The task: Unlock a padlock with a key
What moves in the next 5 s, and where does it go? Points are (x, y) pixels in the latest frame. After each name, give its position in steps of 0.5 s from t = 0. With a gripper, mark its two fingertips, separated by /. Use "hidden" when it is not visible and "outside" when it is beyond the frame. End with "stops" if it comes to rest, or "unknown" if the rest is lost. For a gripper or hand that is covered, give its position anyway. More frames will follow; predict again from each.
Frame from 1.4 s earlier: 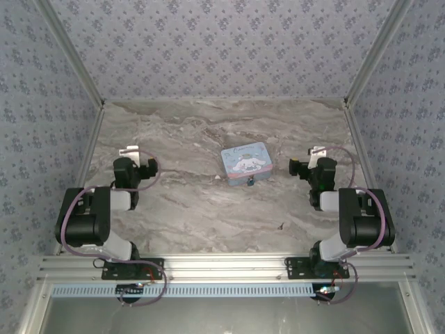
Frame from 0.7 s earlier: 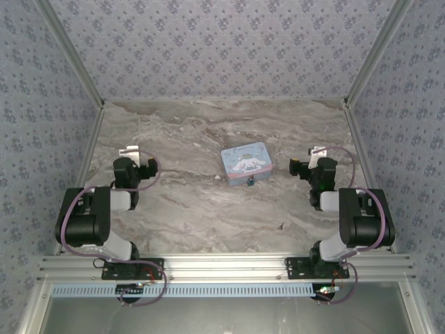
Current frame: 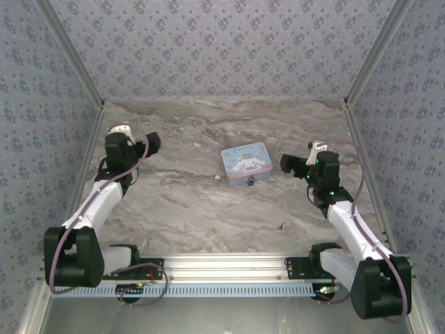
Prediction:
robot's left gripper: (130, 141)/(152, 133) (206, 151)/(224, 148) (223, 160)/(242, 160) (222, 162)/(241, 161) (218, 161)/(238, 161) (217, 161)/(238, 161) (217, 161)/(238, 162) (217, 161)/(238, 162) (216, 161)/(237, 161) (215, 159)/(236, 158) (217, 163)/(232, 152)
robot's right gripper: (286, 155)/(308, 158) (269, 187)/(287, 189) (276, 198)/(292, 202) (280, 213)/(293, 219) (274, 215)/(284, 222) (278, 221)/(285, 227) (280, 226)/(283, 228) (281, 226)/(281, 227) (283, 224)/(283, 224) (278, 206)/(278, 206) (268, 182)/(269, 182)

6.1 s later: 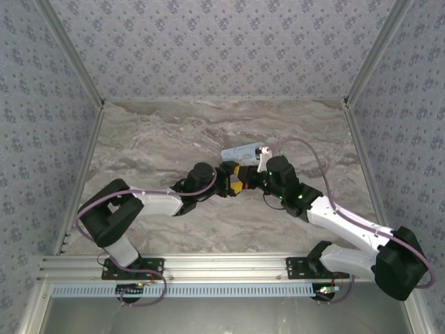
small metal key: hidden hidden hidden hidden hidden hidden (248, 170) (239, 164) (229, 156) (224, 151) (222, 150)
robot's left gripper: (242, 179)/(241, 164) (239, 179)/(238, 166) (240, 178)/(238, 165) (239, 176)/(238, 168) (239, 174)/(238, 170) (238, 173)/(238, 173) (230, 153)/(230, 153) (220, 134)/(220, 134) (224, 133)/(224, 133) stops
robot's right gripper: (238, 167)/(238, 167) (240, 174)/(240, 174) (235, 176)/(236, 176) (235, 177)/(236, 177) (237, 176)/(237, 176) (239, 178)/(239, 178) (249, 171)/(257, 173) (244, 166)/(247, 163) (232, 158)/(234, 154) (227, 152)/(228, 149) (225, 151)/(225, 149)

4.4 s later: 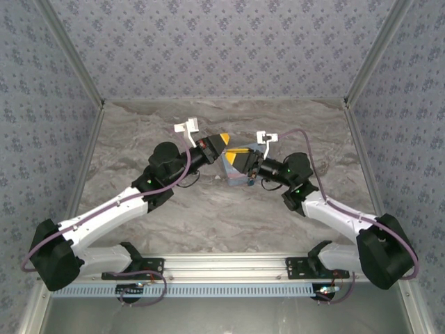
blue cartoon tin box: (247, 164) (247, 164) (247, 164) (247, 164) (247, 164) (247, 164) (247, 163) (236, 163) (232, 163) (230, 163) (228, 163)
small teal padlock: (250, 182) (250, 182) (250, 182) (250, 182) (250, 182) (250, 182) (251, 181) (238, 181) (232, 182) (229, 182) (226, 182)
small metal key: (224, 152) (223, 150) (227, 154) (239, 165) (251, 176) (261, 185) (263, 186) (263, 187) hidden hidden hidden
robot's left gripper: (225, 132)/(225, 132) (225, 132)/(225, 132) (225, 133)/(225, 133) (222, 136)/(227, 134) (201, 144)/(221, 136) (211, 162)/(231, 153) (221, 172)/(235, 163) (209, 172)/(222, 163) (189, 172)/(205, 161) (202, 164)/(221, 156) (241, 160)/(261, 155)
robot's right gripper: (227, 153)/(228, 151) (225, 151)/(225, 149) (224, 150)/(225, 149) (226, 150)/(226, 150) (247, 174)/(247, 174) (263, 190)/(263, 190) (264, 191)/(265, 191) (265, 191)/(265, 191) (263, 192)/(264, 192) (261, 190)/(261, 190) (275, 188)/(275, 188)

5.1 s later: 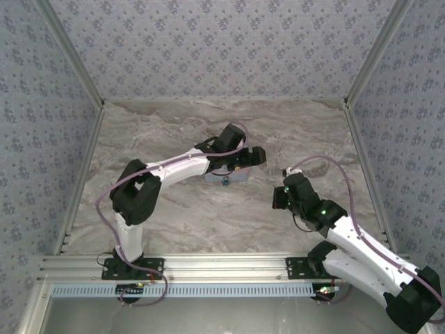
robot's left gripper: (244, 161)/(263, 156) (245, 165)/(265, 160) (244, 169)/(265, 165) (212, 162)/(232, 161) (198, 176)/(218, 178) (213, 188)/(228, 190) (221, 186)/(235, 187) (224, 183)/(236, 185) (225, 183)/(234, 184) stops
robot's right gripper: (277, 190)/(278, 190) (282, 191)/(282, 191) (280, 191)/(281, 191) (271, 190)/(271, 190) (265, 190)/(266, 190) (263, 189)/(264, 189) stops

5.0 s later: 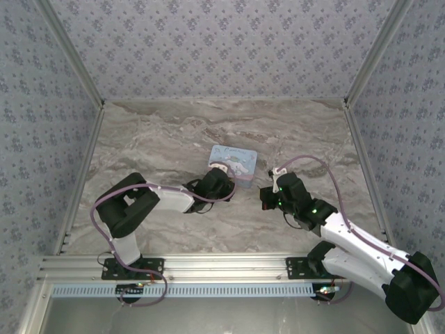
blue cartoon tin box: (232, 166) (233, 167) (236, 168) stops
small metal key: (259, 186) (258, 193) (254, 196) (250, 198) (250, 196) (250, 191) (248, 187) (246, 185) stops
robot's left gripper: (226, 182)/(232, 183) (227, 183)/(232, 183) (232, 181)/(237, 180) (237, 182)/(240, 179) stops
robot's right gripper: (261, 189)/(262, 189) (260, 196)/(261, 195) (254, 202)/(254, 202) (251, 201)/(252, 201) (253, 196)/(254, 196) (252, 195)/(252, 195) (249, 190)/(250, 189) (248, 189)/(248, 189) stops

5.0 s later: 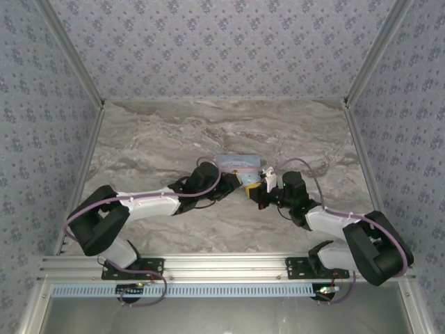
small teal padlock: (236, 173) (236, 173) (236, 174) (236, 172) hidden (225, 190) (227, 191) (228, 191) (225, 191) hidden hidden
small metal key: (245, 184) (245, 182) (245, 184) (245, 182) (243, 178) (246, 179) (248, 180) (244, 177) (238, 170) stops
robot's left gripper: (237, 182)/(240, 179) (237, 181)/(240, 179) (237, 182)/(240, 180) (240, 181)/(242, 178) (242, 180)/(245, 177) (227, 172)/(236, 167) (200, 157)/(217, 162) (201, 188)/(215, 193) (211, 190)/(224, 195) (216, 188)/(229, 193) (220, 185)/(233, 190)
robot's right gripper: (246, 187)/(247, 187) (247, 186)/(248, 186) (248, 187)/(248, 187) (247, 184)/(247, 184) (246, 181)/(246, 181) (249, 181)/(249, 181) (251, 183)/(251, 183) (247, 179)/(247, 179) (240, 171)/(241, 171) stops

